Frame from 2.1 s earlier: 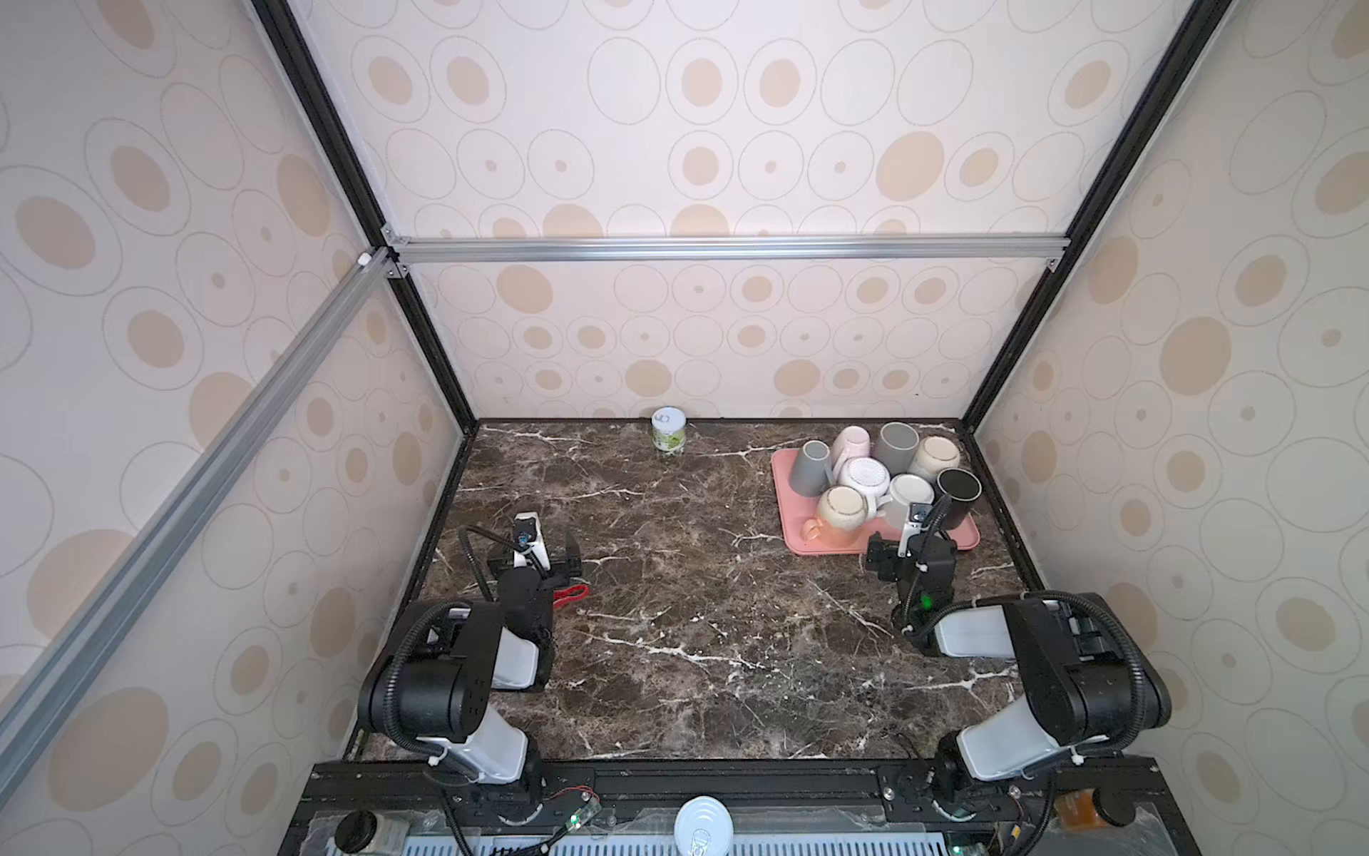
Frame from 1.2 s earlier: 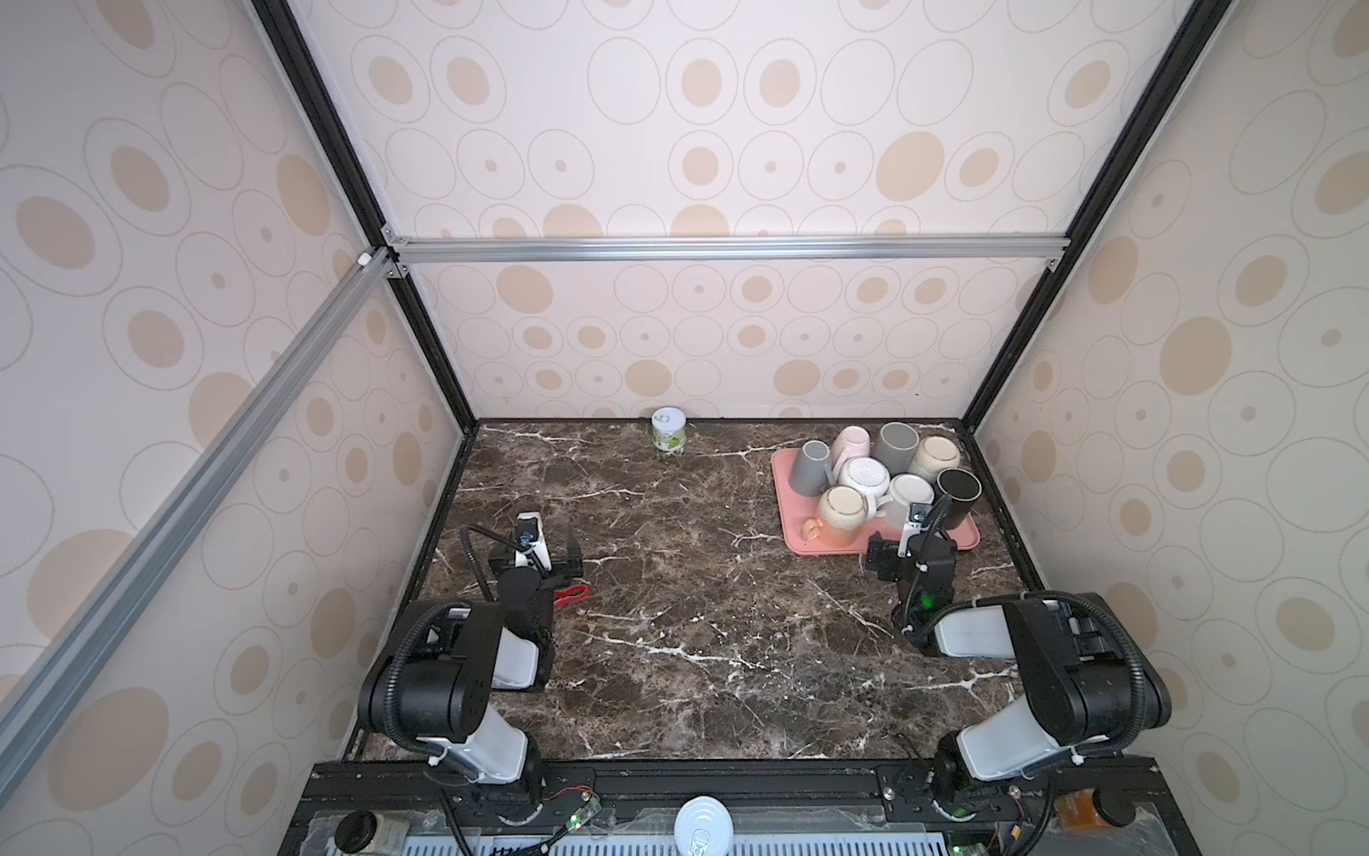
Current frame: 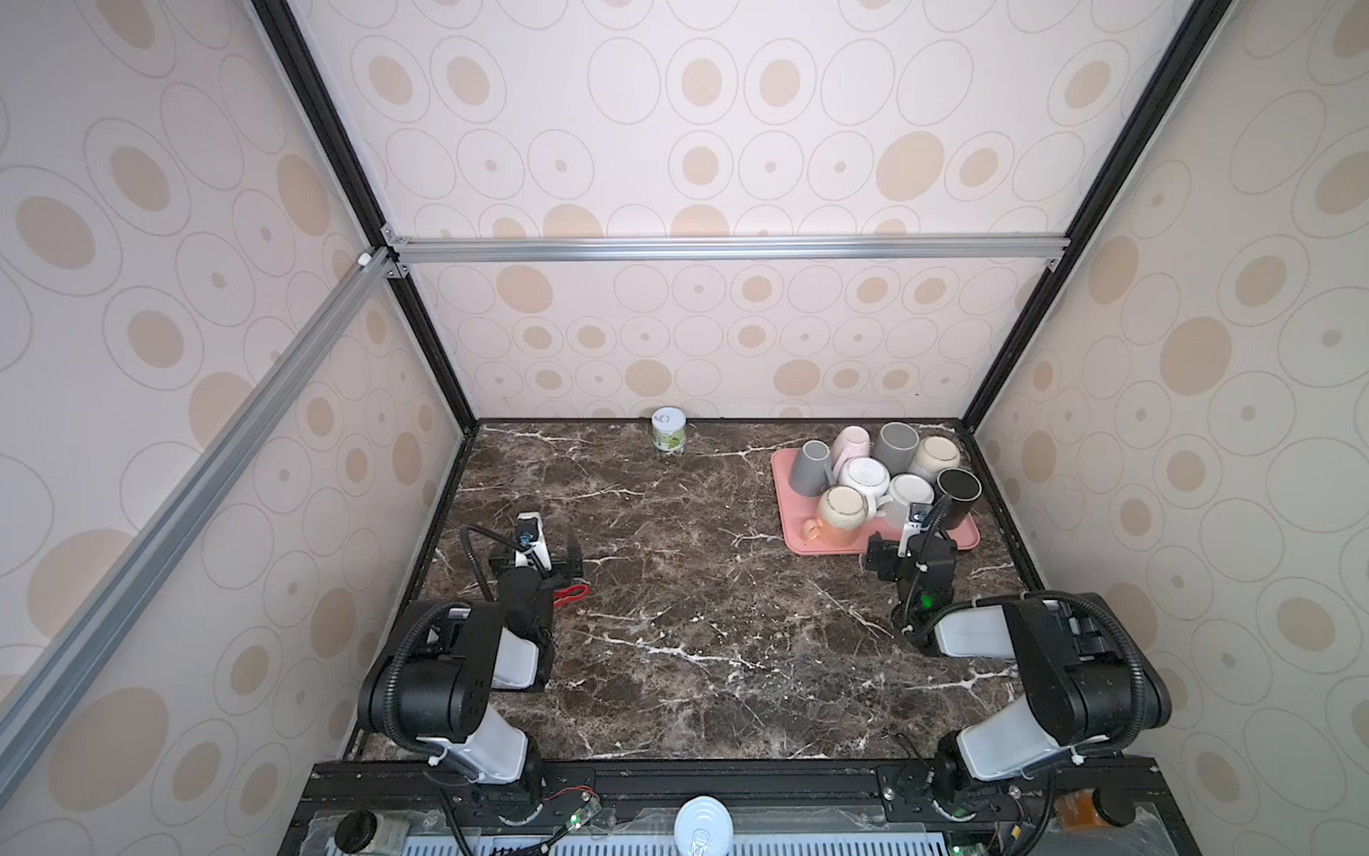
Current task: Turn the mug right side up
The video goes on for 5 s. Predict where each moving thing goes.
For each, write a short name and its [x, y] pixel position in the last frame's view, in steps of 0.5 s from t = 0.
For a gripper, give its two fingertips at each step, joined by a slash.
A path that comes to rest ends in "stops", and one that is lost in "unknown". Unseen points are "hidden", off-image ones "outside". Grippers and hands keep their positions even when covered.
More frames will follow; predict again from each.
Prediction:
orange and cream mug: [839, 514] [839, 514] [839, 514] [839, 514] [839, 514] [837, 513] [827, 513] [818, 512] [797, 499] [729, 439] [738, 434]
robot's left gripper: [512, 534]/[568, 530] [506, 518]/[563, 512] [548, 461]/[604, 459] [702, 503]/[746, 529] [773, 507]/[798, 537] [800, 513]/[818, 535] [814, 524]/[818, 529] [800, 533]/[805, 538] [784, 523]/[789, 527] [718, 468]/[723, 469] [732, 451]/[735, 455]
robot's right gripper: [881, 531]/[935, 537] [894, 514]/[951, 523] [844, 535]/[896, 543] [812, 558]/[864, 569] [844, 553]/[893, 573] [841, 562]/[889, 582] [842, 558]/[890, 579] [851, 545]/[899, 567] [848, 529]/[891, 551] [810, 492]/[837, 510] [777, 443]/[786, 453]

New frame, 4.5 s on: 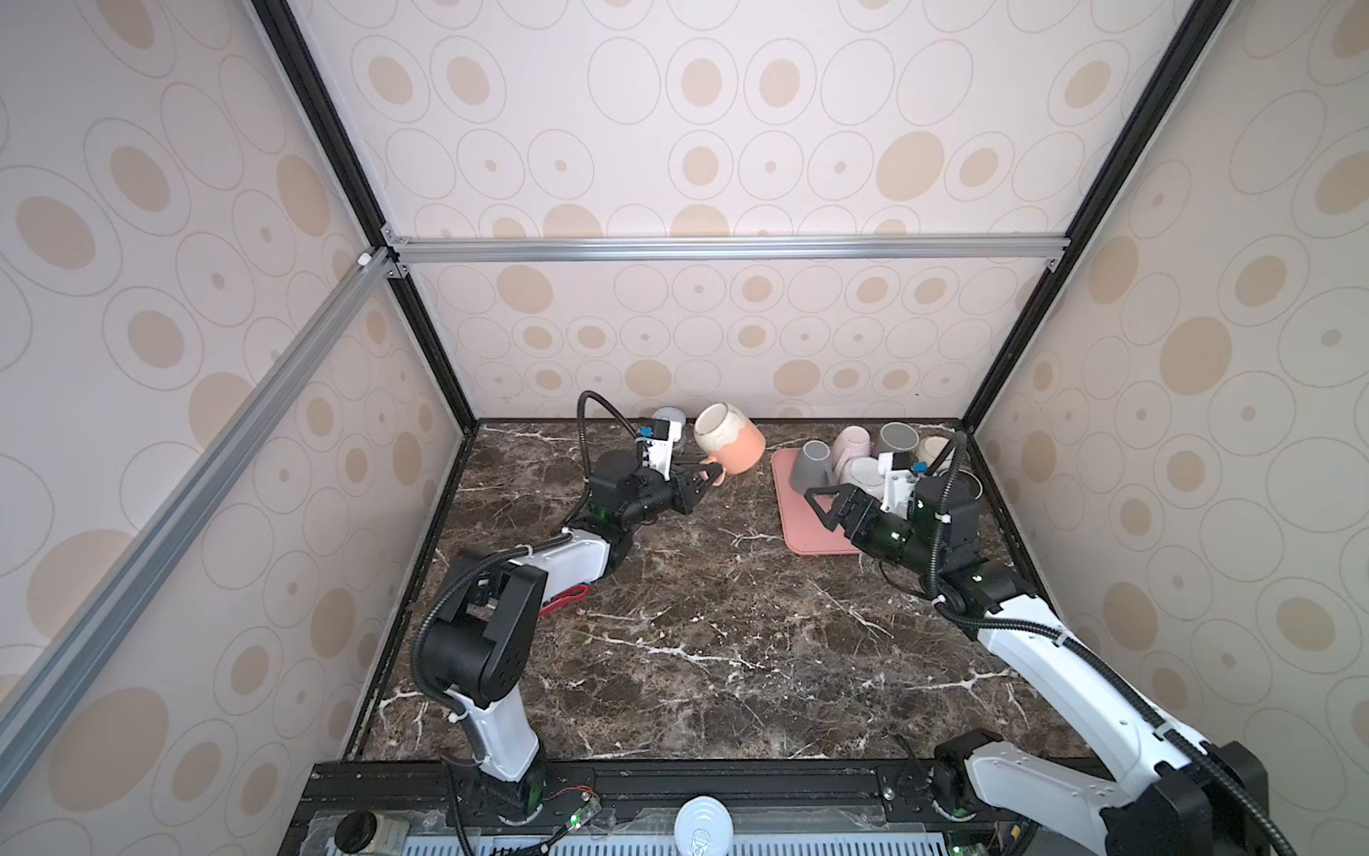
orange and cream mug: [729, 439] [738, 434] [747, 430] [749, 432] [745, 437] [742, 444] [739, 467] [738, 526] [777, 577] [880, 591] [877, 589]
robot's left gripper: [718, 468]/[723, 469] [732, 451]/[735, 455] [735, 461]/[737, 464] [736, 475]/[735, 477] [732, 479]/[733, 480] [732, 480]/[732, 483] [705, 475]/[714, 488] [647, 481]/[675, 488] [612, 486]/[647, 493] stops
robot's right gripper: [810, 492]/[837, 510] [777, 443]/[786, 453] [760, 429]/[759, 431] [742, 451]/[741, 449] [737, 451]/[736, 449] [736, 449]/[735, 449] [728, 456]/[729, 457] [708, 509]/[712, 510] [732, 579]/[737, 578] [847, 585]/[852, 586] [841, 584]/[846, 585]

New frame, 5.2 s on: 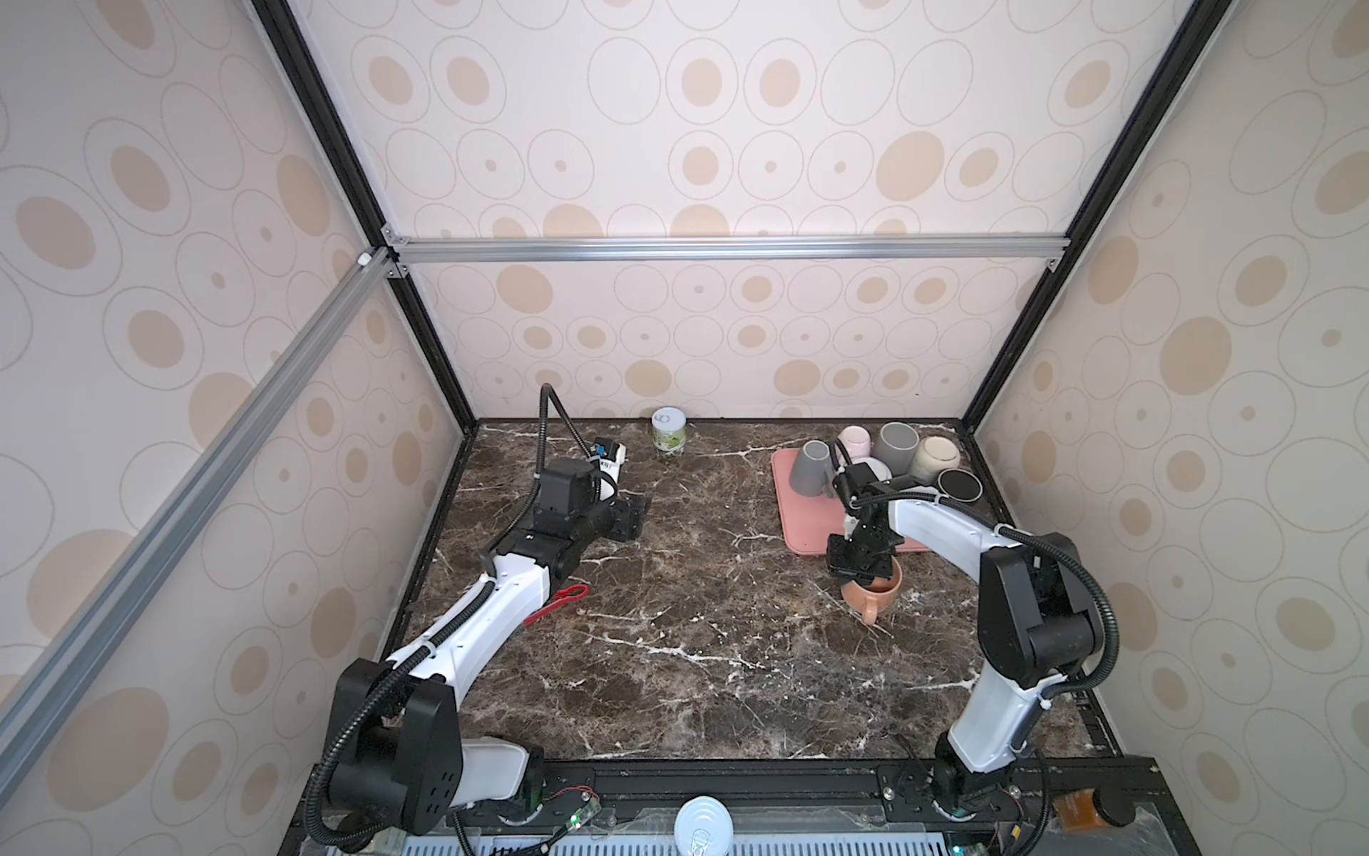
robot's left gripper: [614, 493]/[650, 502] [616, 493]/[652, 502] [637, 502]/[670, 512] [706, 493]/[738, 510] [794, 510]/[824, 531] [816, 529]/[844, 549] [819, 530]/[846, 550] [814, 530]/[842, 549] [811, 528]/[838, 548] [807, 530]/[835, 549] [795, 540]/[823, 560]
robot's right gripper: [838, 579]/[842, 580] [832, 572]/[855, 577] [848, 547]/[873, 552] [876, 530]/[901, 536] [903, 517]/[927, 524] [892, 501]/[916, 508] [867, 498]/[885, 502] [863, 496]/[880, 500] [859, 499]/[870, 501] [852, 505]/[860, 505] [836, 531]/[843, 532]

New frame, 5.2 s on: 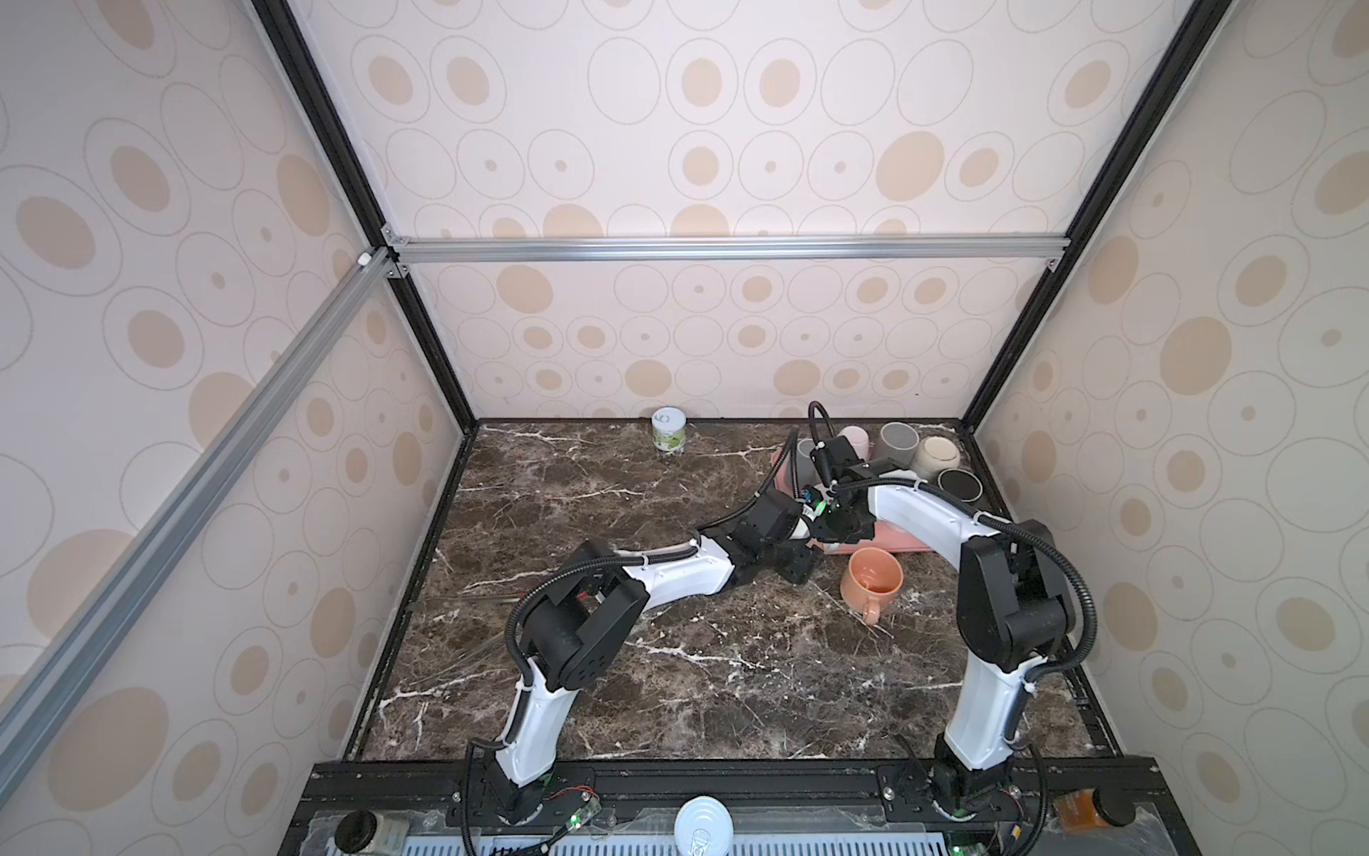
large white mug: [851, 496] [851, 496] [847, 496] [844, 496] [829, 499] [801, 504] [772, 509] [747, 488] [741, 486] [740, 489] [730, 490]
robot's left gripper: [793, 538]/[822, 558] [790, 540]/[818, 561] [777, 540]/[806, 560] [763, 537]/[793, 557] [734, 526]/[765, 543] [698, 500]/[731, 513] [687, 490]/[714, 494] [705, 502]/[723, 506] [715, 501]/[723, 504] [700, 505]/[711, 505] [707, 505]/[712, 505]
robot's right gripper: [827, 531]/[834, 532] [821, 531]/[833, 531] [819, 532]/[826, 532] [813, 532]/[821, 532] [806, 523]/[814, 522] [791, 521]/[799, 521] [772, 536]/[779, 537] [742, 514]/[748, 516] [735, 521]/[740, 524] [741, 515]/[745, 518] [728, 525]/[731, 528]

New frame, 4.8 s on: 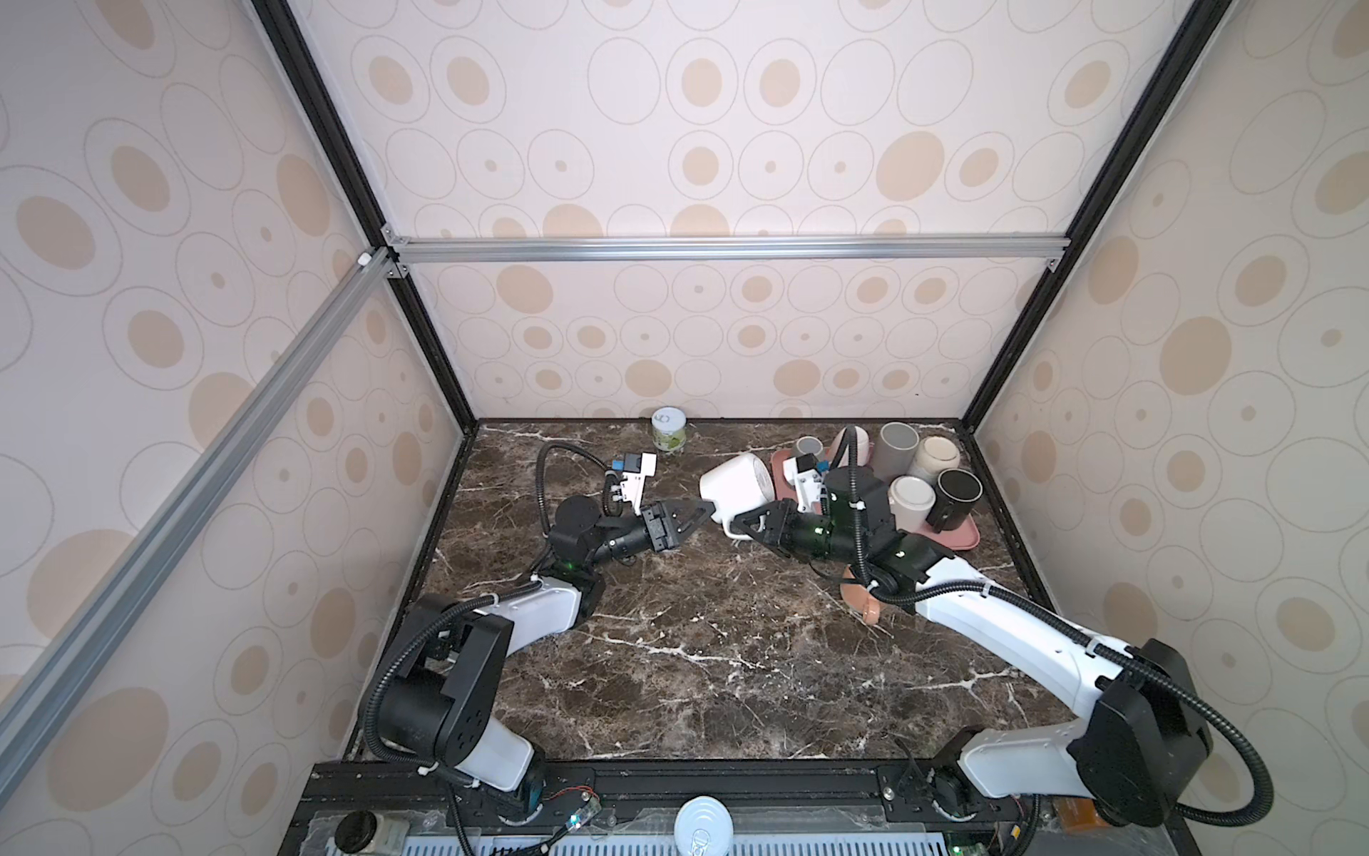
large white mug: [738, 490] [720, 490] [712, 493] [708, 497] [712, 504] [744, 531] [773, 554] [799, 573] [812, 583] stops
robot's left gripper: [704, 507]/[712, 507] [708, 501]/[708, 503] [706, 493]/[706, 493] [708, 496]/[708, 496] [709, 501]/[709, 502] [746, 528]/[749, 529] [786, 576]/[789, 578] [822, 602]/[826, 605] [826, 595]/[830, 599] [828, 582]/[842, 595] [825, 558]/[844, 575]
robot's right gripper: [735, 519]/[740, 521] [722, 520]/[726, 523] [713, 524]/[715, 527] [718, 525]/[725, 532] [800, 539]/[815, 544] [874, 586]/[893, 593] [888, 588]/[915, 595] [924, 586]/[950, 598] [921, 588]/[947, 600] stops

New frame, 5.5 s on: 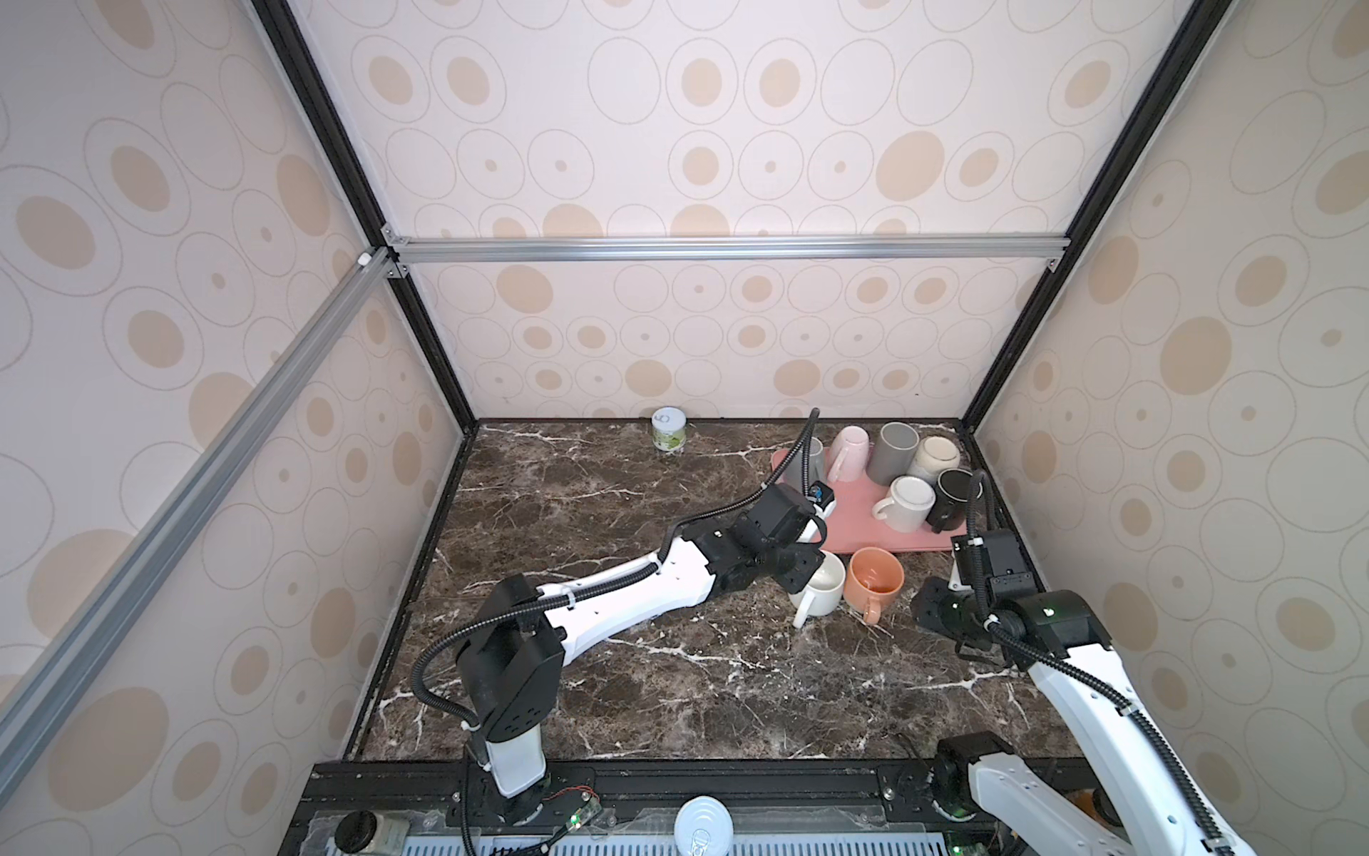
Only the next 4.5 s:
robot's left gripper: [792, 540]/[817, 560] [767, 493]/[795, 506] [783, 472]/[809, 487] [786, 490]/[810, 506] [767, 485]/[791, 498] [769, 487]/[792, 500] [772, 491]/[795, 503] [773, 485]/[796, 497] [759, 490]/[783, 501] [754, 489]/[778, 500]
robot's right gripper: [913, 600]/[937, 611] [903, 555]/[928, 564] [890, 523]/[915, 532] [874, 493]/[898, 505] [870, 493]/[890, 505] [873, 497]/[886, 505] [880, 526]/[885, 529] [816, 519]/[822, 520] [796, 523]/[811, 524] [795, 509]/[814, 510]

